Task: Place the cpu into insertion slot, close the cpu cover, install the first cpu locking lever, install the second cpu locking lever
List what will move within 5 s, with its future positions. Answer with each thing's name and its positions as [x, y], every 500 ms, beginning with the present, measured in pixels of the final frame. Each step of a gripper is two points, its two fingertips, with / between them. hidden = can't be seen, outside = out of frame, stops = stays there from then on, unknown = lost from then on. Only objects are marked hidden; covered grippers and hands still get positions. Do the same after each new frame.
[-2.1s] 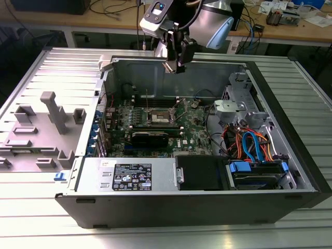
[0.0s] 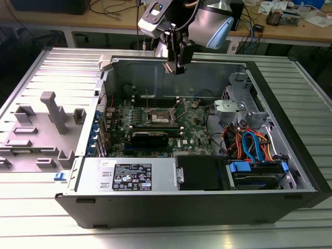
square metal CPU: [174, 68] [173, 68] [173, 69] [172, 69] [172, 69] [172, 71] [171, 73] [170, 75] [170, 78] [170, 80] [170, 82]
gripper: [179, 73]/[172, 63] [179, 73]/[172, 63] [178, 73]/[172, 63] [178, 73]/[172, 63] [177, 73]/[172, 64] [175, 76]/[170, 66] [174, 78]/[170, 68] [173, 80]/[169, 70] [173, 83]/[169, 73] [172, 85]/[169, 75] [172, 88]/[169, 77]

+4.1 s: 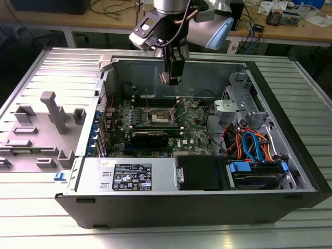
square metal CPU: [170, 78] [170, 81] [170, 83] [167, 85] [163, 87] [163, 90] [163, 92] stops
gripper: [173, 84]/[169, 73] [172, 86]/[169, 75] [171, 88]/[170, 78] [168, 90]/[167, 80] [164, 93]/[163, 82] [164, 96]/[163, 86] [164, 97]/[163, 87] stops

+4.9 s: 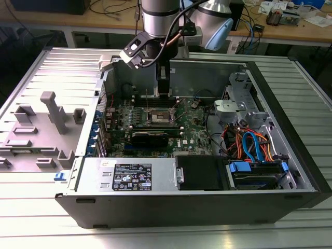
square metal CPU: [163, 93] [163, 94] [163, 95] [163, 97] [163, 97] [162, 98] [162, 98] [162, 99] [162, 100] stops
gripper: [164, 99]/[163, 88] [164, 100]/[163, 89] [163, 101]/[163, 91] [163, 102]/[163, 91] [163, 103]/[163, 92] [163, 103]/[163, 92] [163, 103]/[163, 93] [163, 104]/[163, 94] [163, 106]/[163, 95] stops

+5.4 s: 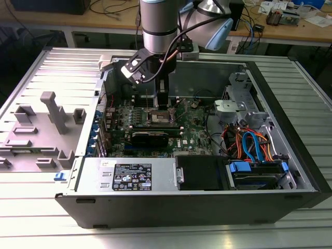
square metal CPU: [162, 104] [162, 105] [162, 106] [162, 106] [162, 107] [162, 108] [162, 109] [161, 112] [161, 113] stops
gripper: [163, 109]/[162, 98] [163, 110]/[162, 99] [163, 111]/[162, 101] [163, 112]/[162, 101] [163, 112]/[162, 101] [163, 112]/[162, 102] [162, 114]/[162, 104] [162, 117]/[162, 107] [162, 118]/[162, 108] stops

